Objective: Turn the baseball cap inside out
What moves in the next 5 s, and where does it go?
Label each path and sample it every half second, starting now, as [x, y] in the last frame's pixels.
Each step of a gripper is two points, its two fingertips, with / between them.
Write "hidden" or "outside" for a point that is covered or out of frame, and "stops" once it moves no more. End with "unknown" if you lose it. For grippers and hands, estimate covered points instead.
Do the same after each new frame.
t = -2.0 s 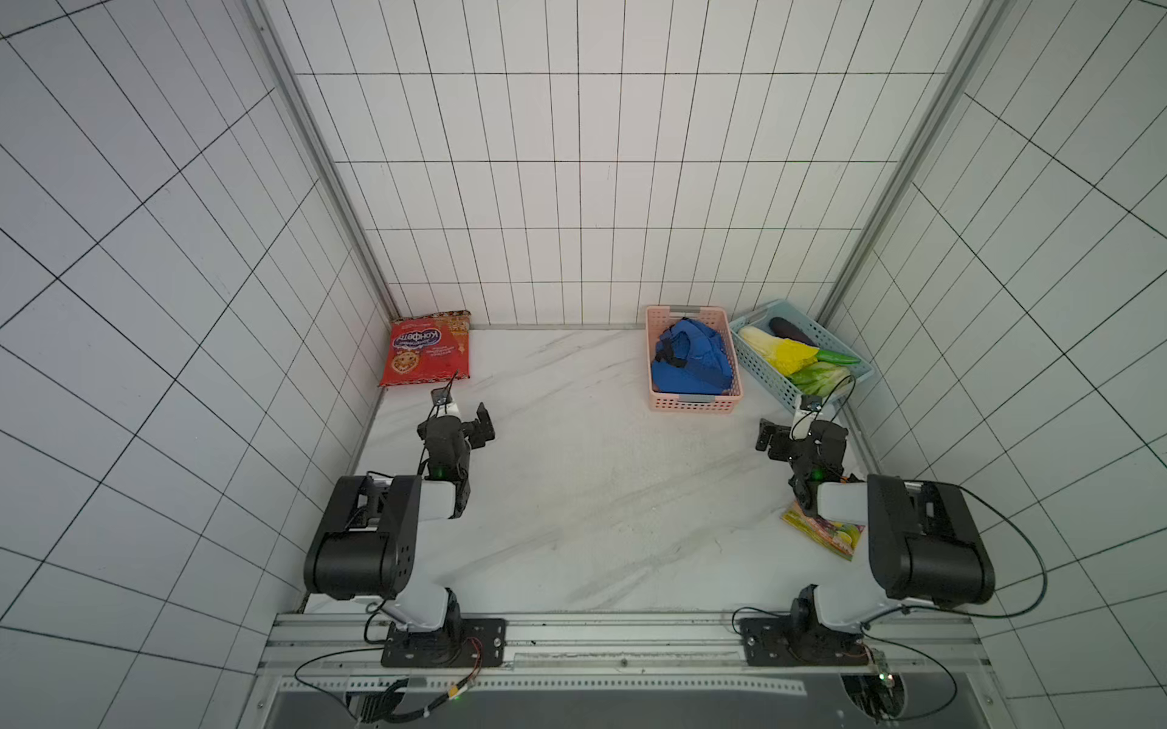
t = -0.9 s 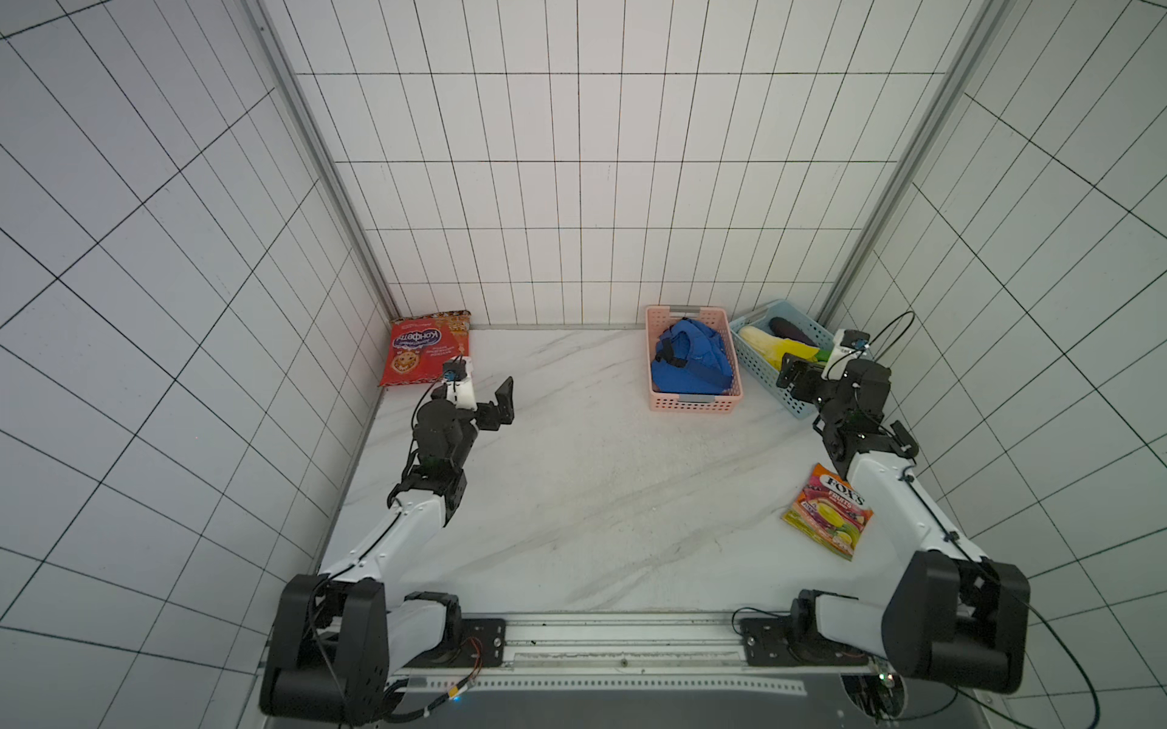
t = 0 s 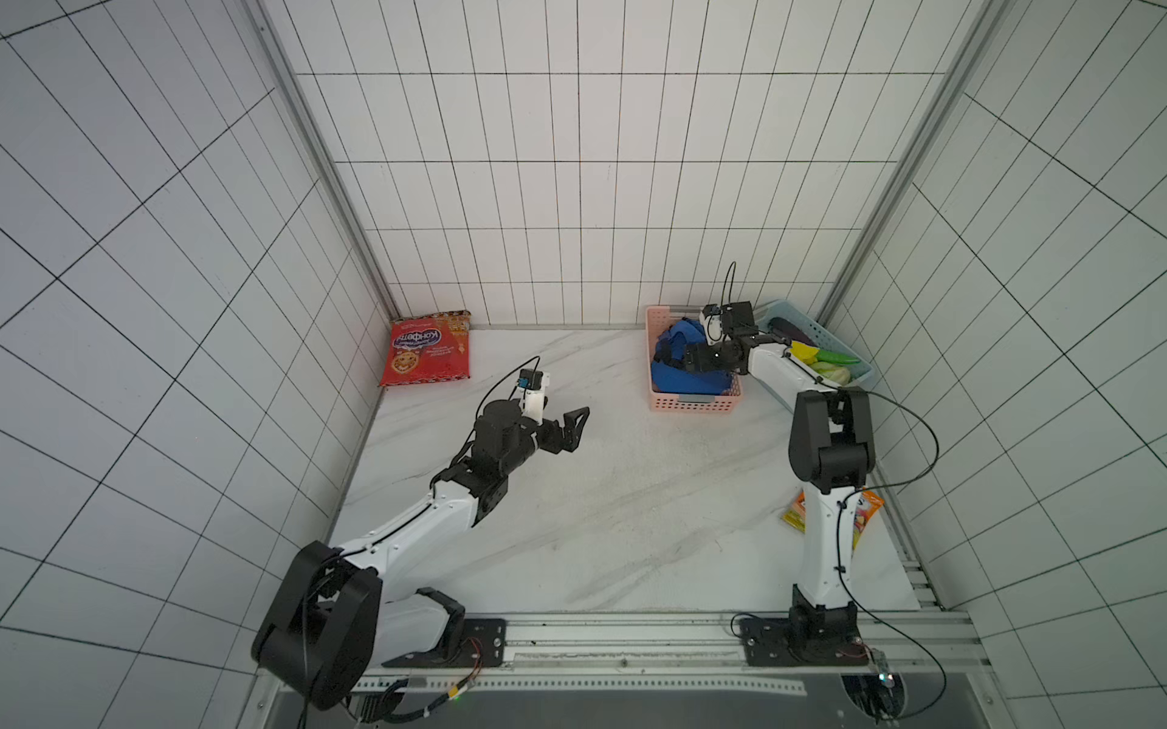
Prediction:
blue baseball cap: [693, 355] [686, 354] [693, 322] [696, 319] [692, 325] [691, 330] [691, 335] [694, 338] [691, 326] [678, 321] [654, 347]
blue baseball cap: [691, 359] [686, 357] [689, 331] [693, 336] [690, 337] [689, 339] [689, 343] [691, 346] [689, 351] [684, 362] [683, 360]
robot's left gripper: [548, 400]/[587, 411] [550, 411]/[589, 420] [540, 407]/[582, 415] [544, 386]/[584, 391] [580, 376]/[614, 378] [631, 360]/[651, 351] [655, 354]/[664, 344] [668, 349]/[669, 349] [662, 331]/[662, 330] [642, 326]/[642, 326] [620, 379]/[622, 379]
robot's right gripper: [682, 359]/[718, 355] [682, 355]/[683, 354] [695, 317]/[697, 316] [701, 318]/[703, 317] [694, 320]/[696, 319] [696, 328]/[698, 327] [695, 332]/[697, 332] [710, 329]/[747, 328] [746, 315]/[791, 311] [744, 342]/[784, 333] [685, 389]/[725, 363]

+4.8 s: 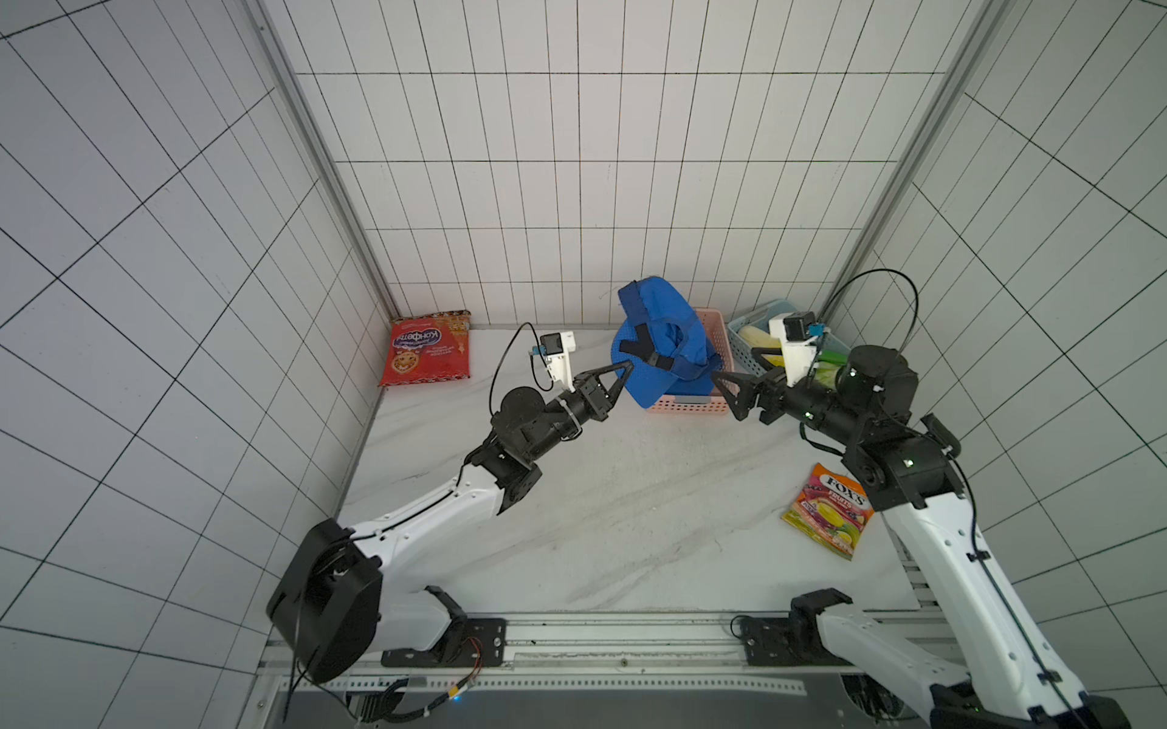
blue baseball cap: [660, 339] [643, 364] [632, 376] [629, 391] [642, 413] [663, 427] [669, 425] [678, 431] [680, 409] [676, 375] [681, 378]
robot's left gripper: [628, 364]/[629, 364] [615, 408]/[617, 409] [599, 412]/[601, 412] [588, 425]/[590, 426] [596, 433]/[598, 434] [612, 446]/[614, 447] [619, 442]/[632, 456] [644, 436]/[656, 453] [662, 420]/[664, 421] [642, 391]/[645, 392] [654, 388]/[657, 388]
robot's right gripper: [712, 374]/[751, 352] [642, 389]/[685, 357] [616, 374]/[652, 353] [654, 388]/[662, 384] [658, 398]/[696, 368] [652, 416]/[670, 382] [660, 409]/[661, 408] [665, 423]/[666, 421] [691, 425]/[725, 392] [678, 414]/[726, 386] [668, 398]/[717, 373]

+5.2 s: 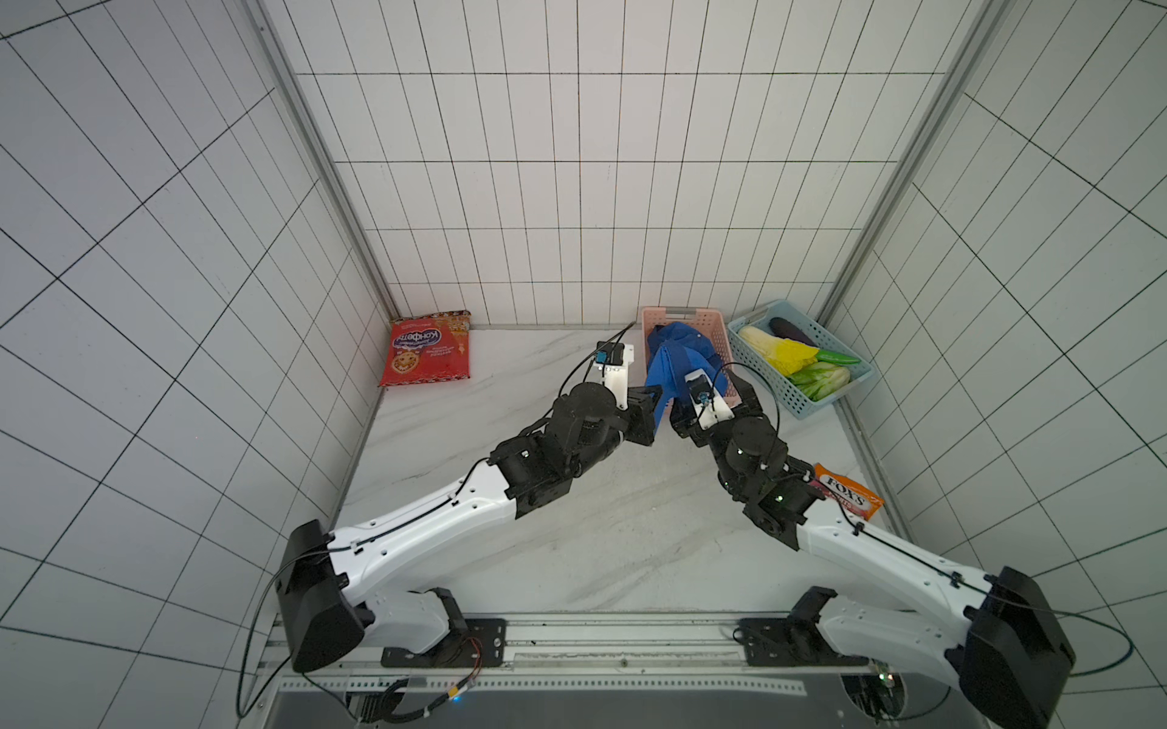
blue baseball cap: [684, 379] [678, 379] [680, 392] [678, 401] [680, 401] [662, 404] [646, 418] [650, 426] [644, 406] stops
robot's left gripper: [656, 390]/[659, 391] [648, 395]/[651, 396] [655, 411]/[657, 412] [650, 412]/[653, 413] [650, 415]/[652, 416] [626, 408]/[628, 409] [613, 418]/[615, 419] [629, 421]/[631, 422] [615, 398]/[616, 398] [623, 402]/[624, 402] [603, 408]/[614, 404]
robot's right gripper: [676, 393]/[726, 372] [698, 375]/[755, 359] [692, 359]/[741, 343] [679, 375]/[719, 351] [687, 369]/[700, 360] [669, 384]/[671, 382] [640, 419]/[641, 418] [632, 425]/[633, 423] [652, 422]/[656, 415] [647, 420]/[650, 414] [638, 416]/[638, 415]

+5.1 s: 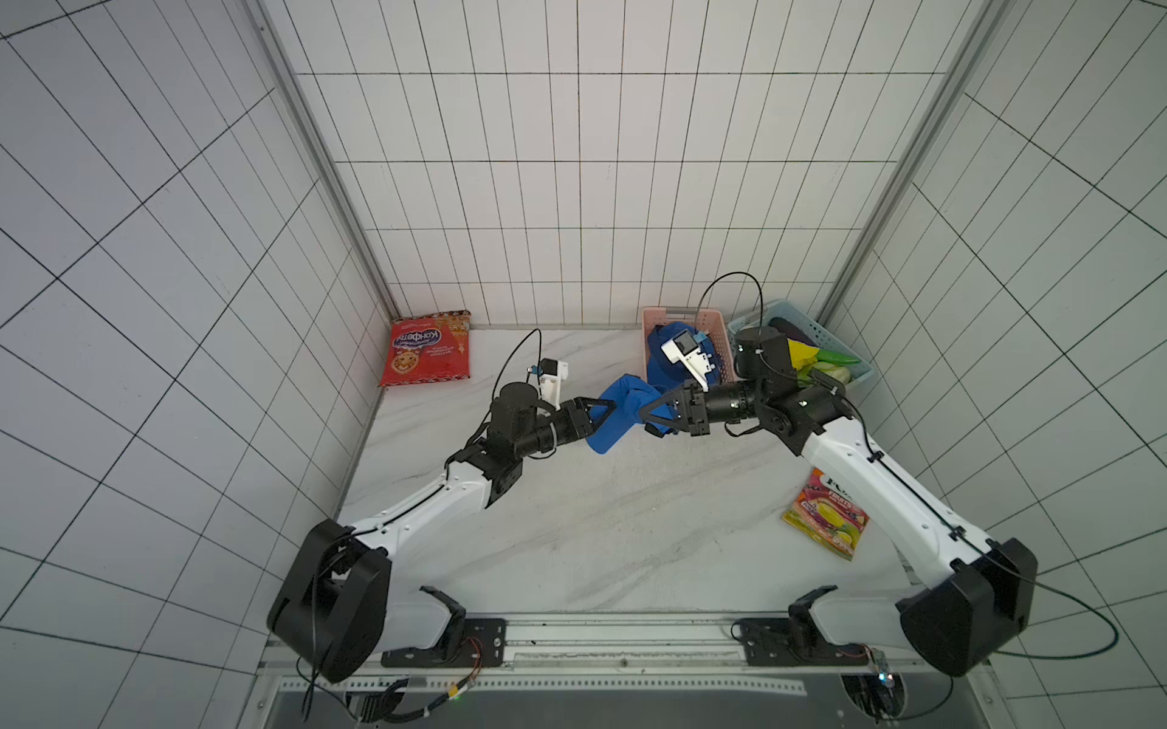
blue baseball cap: [634, 410] [664, 446] [650, 435] [660, 441] [656, 439] [648, 434] [635, 425] [631, 416] [634, 412] [631, 414] [631, 421]
robot's left gripper: [601, 410]/[613, 405] [570, 416]/[596, 415] [628, 428]/[643, 435] [638, 414]/[648, 417] [653, 420]/[654, 421] [638, 417]/[639, 417] [627, 398]/[627, 398] [625, 388]/[626, 388] [627, 389]/[628, 388] [630, 389]/[630, 388] [610, 380]/[610, 380]
robot's right gripper: [640, 413]/[640, 412] [646, 403]/[647, 403] [645, 397]/[645, 397] [644, 399]/[645, 399] [645, 397]/[645, 397] [680, 374]/[689, 375] [668, 443]/[697, 417] [672, 451]/[709, 421] [678, 422]/[719, 397] [672, 415]/[689, 402] [657, 422]/[658, 420]

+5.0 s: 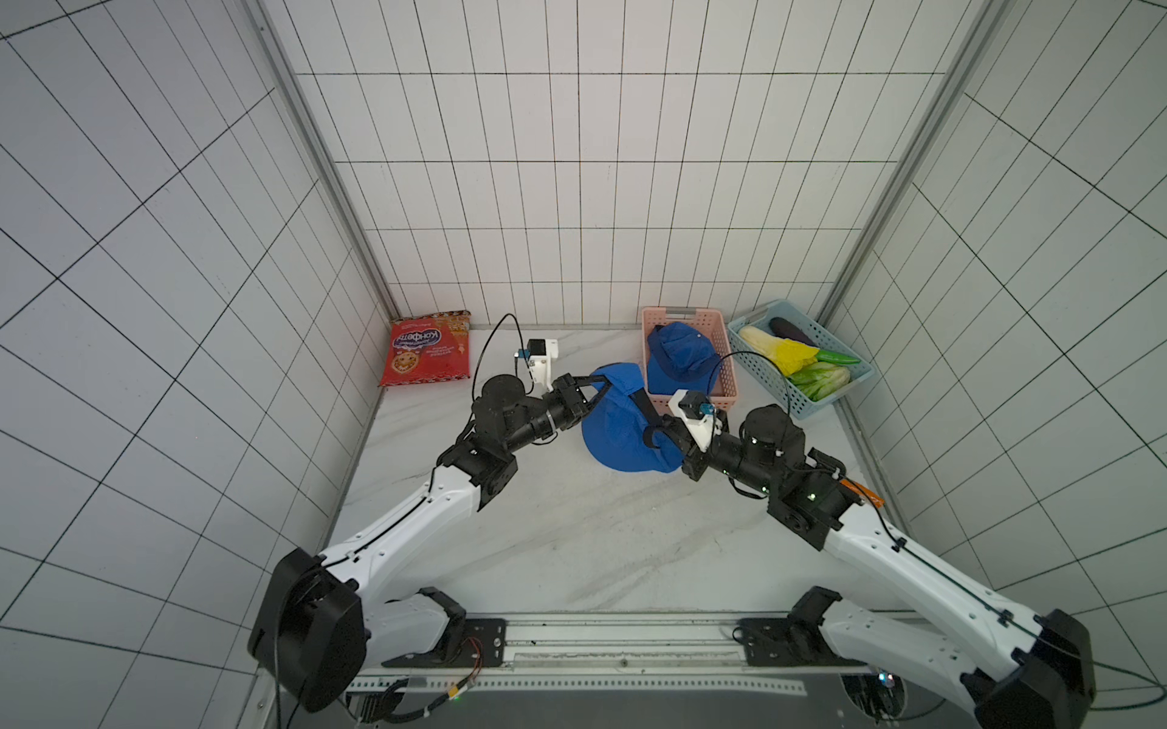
blue baseball cap: [631, 421] [635, 426] [653, 452] [652, 421] [651, 443] [647, 432] [635, 421] [635, 416] [641, 414] [653, 417] [654, 424]
robot's left gripper: [609, 380]/[610, 380] [603, 387]/[604, 386] [602, 400]/[614, 389] [582, 399]/[602, 404] [632, 417]/[642, 420] [631, 412]/[632, 413] [621, 379]/[622, 378] [632, 379]/[632, 378] [625, 378]/[626, 377] [571, 361]/[585, 354] [618, 409]/[627, 415]
robot's right gripper: [657, 422]/[658, 420] [636, 419]/[636, 417] [639, 411]/[639, 411] [647, 389]/[647, 388] [645, 389]/[646, 388] [667, 386]/[668, 386] [682, 411]/[698, 399] [617, 456]/[642, 425] [637, 420]/[638, 419] [663, 414]/[663, 412] [666, 425]/[665, 424]

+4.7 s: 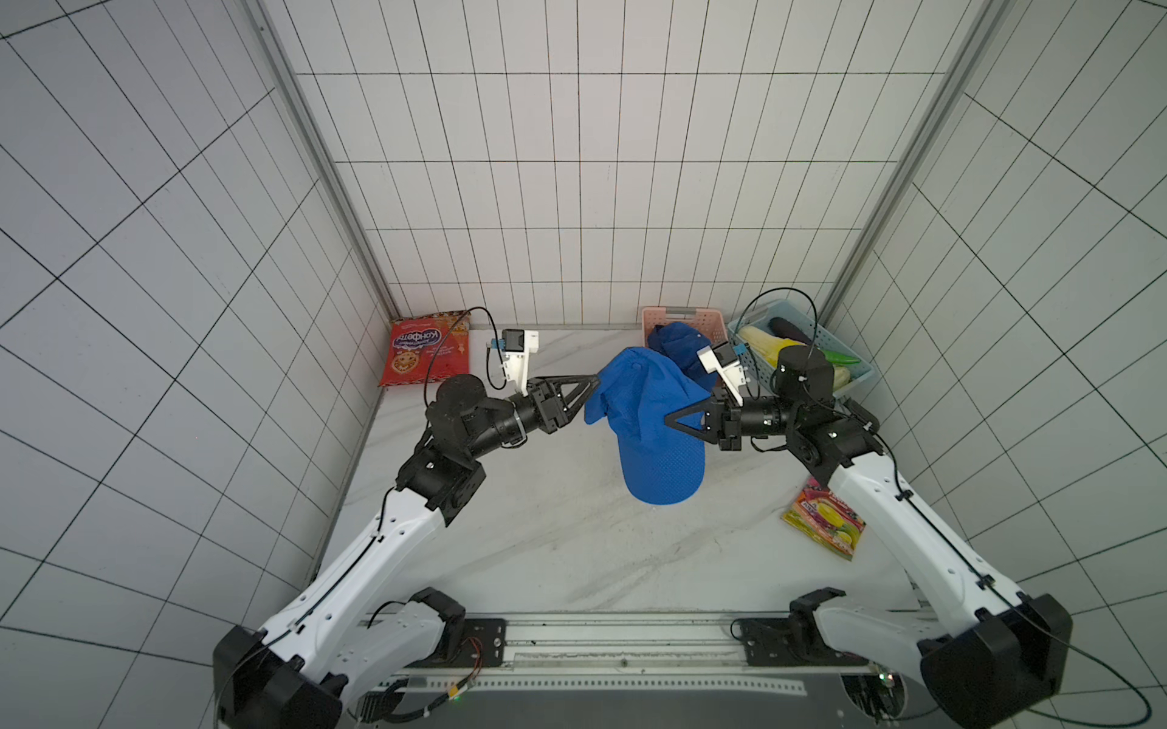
blue baseball cap: [653, 421] [654, 427] [657, 429] [659, 431] [654, 424] [652, 432] [655, 458] [660, 461] stops
robot's left gripper: [587, 379]/[598, 380] [615, 406]/[627, 413] [609, 400]/[633, 413] [626, 409]/[636, 414] [593, 390]/[594, 390] [581, 403]/[586, 404] [588, 397]/[605, 411] [608, 420]/[628, 444] [616, 425]/[636, 455] [626, 426]/[645, 456] [639, 443]/[640, 445]
robot's right gripper: [665, 418]/[665, 417] [666, 424]/[666, 423] [668, 425]/[668, 424] [668, 424]/[668, 423] [675, 416]/[675, 415] [680, 416]/[680, 415] [663, 458]/[664, 456] stops

